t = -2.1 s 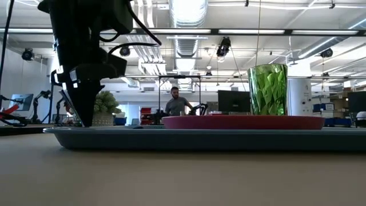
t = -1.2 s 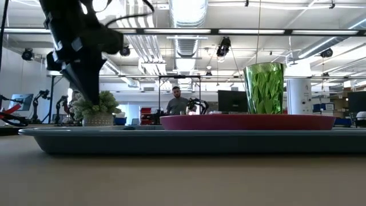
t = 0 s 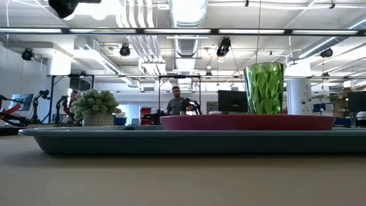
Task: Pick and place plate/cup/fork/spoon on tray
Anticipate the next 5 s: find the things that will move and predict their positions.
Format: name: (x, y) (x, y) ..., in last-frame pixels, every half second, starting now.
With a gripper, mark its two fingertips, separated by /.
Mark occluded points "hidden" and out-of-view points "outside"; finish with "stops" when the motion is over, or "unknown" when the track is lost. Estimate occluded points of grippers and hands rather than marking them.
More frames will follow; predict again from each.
robot's left gripper: outside (89, 9)/(89, 9) outside (45, 12)/(45, 12) outside outside outside (27, 2)/(27, 2) outside (79, 19)/(79, 19) (82, 20)/(82, 20)
robot's right gripper: outside outside outside outside outside outside outside outside (350, 45)/(347, 46) (339, 48)/(337, 49) (320, 58)/(318, 58)

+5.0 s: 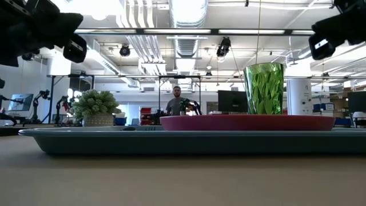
robot's left gripper: (82, 20)/(82, 20) (80, 13)/(80, 13) (89, 38)/(89, 38) (101, 34)/(101, 34) (98, 38)/(98, 38) (91, 61)/(91, 61) (87, 39)/(87, 39) (80, 43)/(80, 43) (90, 63)/(90, 63) stops
robot's right gripper: (320, 58)/(318, 58) (329, 62)/(327, 62) (332, 62)/(330, 63) (332, 61)/(330, 62) (333, 58)/(331, 59) (333, 63)/(331, 64) (331, 64)/(329, 65) (332, 60)/(330, 61) (332, 60)/(330, 60) (331, 63)/(330, 63) (324, 74)/(322, 74)

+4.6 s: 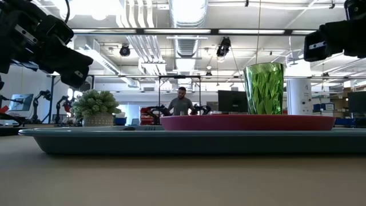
robot's left gripper: (90, 64)/(90, 64) (90, 64)/(90, 64) (90, 64)/(90, 64) (90, 64)/(90, 64) (90, 64)/(90, 64) (79, 36)/(79, 36) (78, 22)/(78, 22) (80, 27)/(80, 27) stops
robot's right gripper: (331, 67)/(329, 67) (324, 74)/(322, 74) (324, 74)/(322, 75) (324, 74)/(322, 75) (324, 74)/(322, 75) (324, 74)/(322, 75) (323, 75)/(321, 76) (323, 75)/(321, 75) (354, 64)/(352, 65) (359, 63)/(356, 64) (359, 63)/(356, 64)

